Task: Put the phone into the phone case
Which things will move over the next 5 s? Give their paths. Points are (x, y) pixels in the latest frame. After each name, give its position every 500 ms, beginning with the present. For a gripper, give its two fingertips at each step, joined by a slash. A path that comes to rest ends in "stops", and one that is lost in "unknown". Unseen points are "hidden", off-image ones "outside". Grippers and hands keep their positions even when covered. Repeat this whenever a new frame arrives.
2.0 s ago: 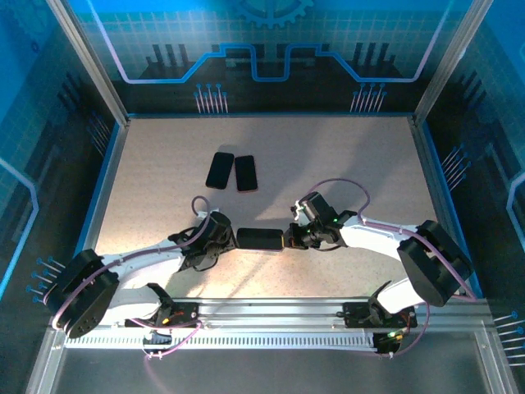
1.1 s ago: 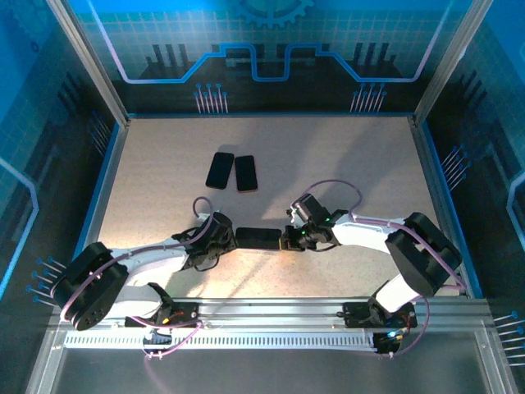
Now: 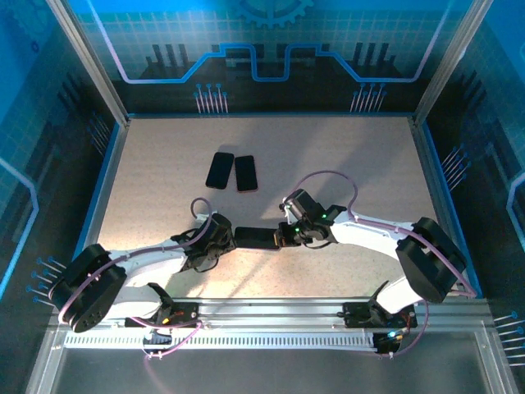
black phone: (257, 238) (257, 238) (257, 238) (257, 238) (259, 239) (269, 241) stops
clear phone case: (257, 240) (257, 240) (257, 240) (257, 240) (259, 240) (269, 242) stops
robot's left gripper: (230, 240)/(230, 240) (230, 240)/(230, 240) (230, 240)/(230, 240) (230, 240)/(230, 240) (231, 238)/(231, 238) (244, 233)/(245, 233) stops
robot's right gripper: (278, 241)/(279, 241) (278, 247)/(279, 247) (276, 248)/(276, 248) (275, 251)/(276, 251) (274, 250)/(275, 250) (280, 254)/(280, 254) (294, 241)/(294, 241) (295, 246)/(296, 246) stops

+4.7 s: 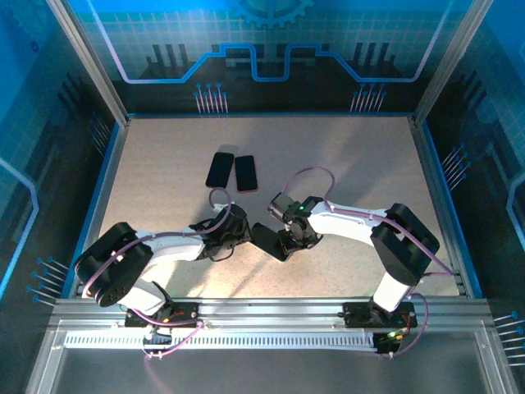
robot's left gripper: (247, 231)/(247, 231) (247, 231)/(247, 231) (247, 231)/(247, 231) (247, 231)/(247, 231) (246, 230)/(246, 230) (249, 227)/(249, 227) (284, 225)/(284, 225) (277, 218)/(277, 218) (246, 243)/(246, 243) (249, 248)/(249, 248) (261, 239)/(261, 239)

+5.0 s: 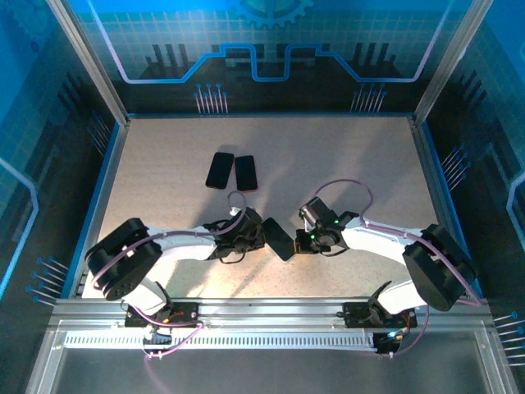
black phone: (279, 239) (289, 239) (289, 239) (287, 236) (281, 227) (276, 205) (271, 184) (268, 173) stops
clear phone case: (279, 240) (289, 240) (289, 240) (287, 236) (281, 228) (276, 206) (271, 185) (268, 174) stops
robot's left gripper: (261, 239)/(261, 239) (272, 231)/(273, 231) (270, 214)/(270, 214) (249, 225)/(249, 224) (242, 226)/(242, 226) (238, 225)/(238, 225) (236, 225)/(236, 225) (236, 224)/(236, 224) (221, 225)/(240, 219) (186, 196)/(214, 188) (162, 184)/(191, 177)
robot's right gripper: (299, 248)/(299, 248) (298, 245)/(299, 245) (294, 245)/(295, 245) (293, 253)/(294, 253) (285, 241)/(286, 241) (278, 217)/(279, 217) (274, 196)/(274, 196) (270, 183)/(270, 183) (269, 169)/(287, 168) (325, 181)/(353, 181) (348, 191)/(376, 191)

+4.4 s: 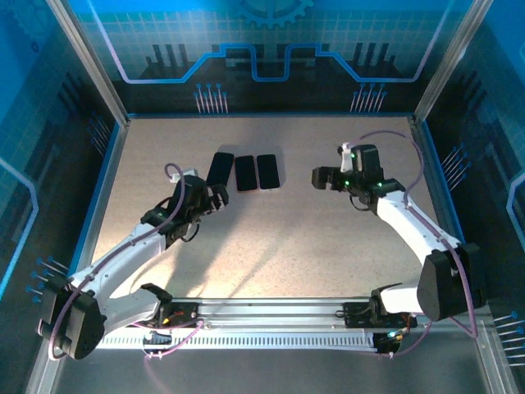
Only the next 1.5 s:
robot's left gripper: (192, 200)/(220, 191) (164, 183)/(193, 176) (171, 176)/(199, 174) (170, 171)/(198, 171)
robot's right gripper: (316, 175)/(342, 175) (348, 191)/(377, 191) (344, 186)/(373, 184) (342, 184)/(370, 182)

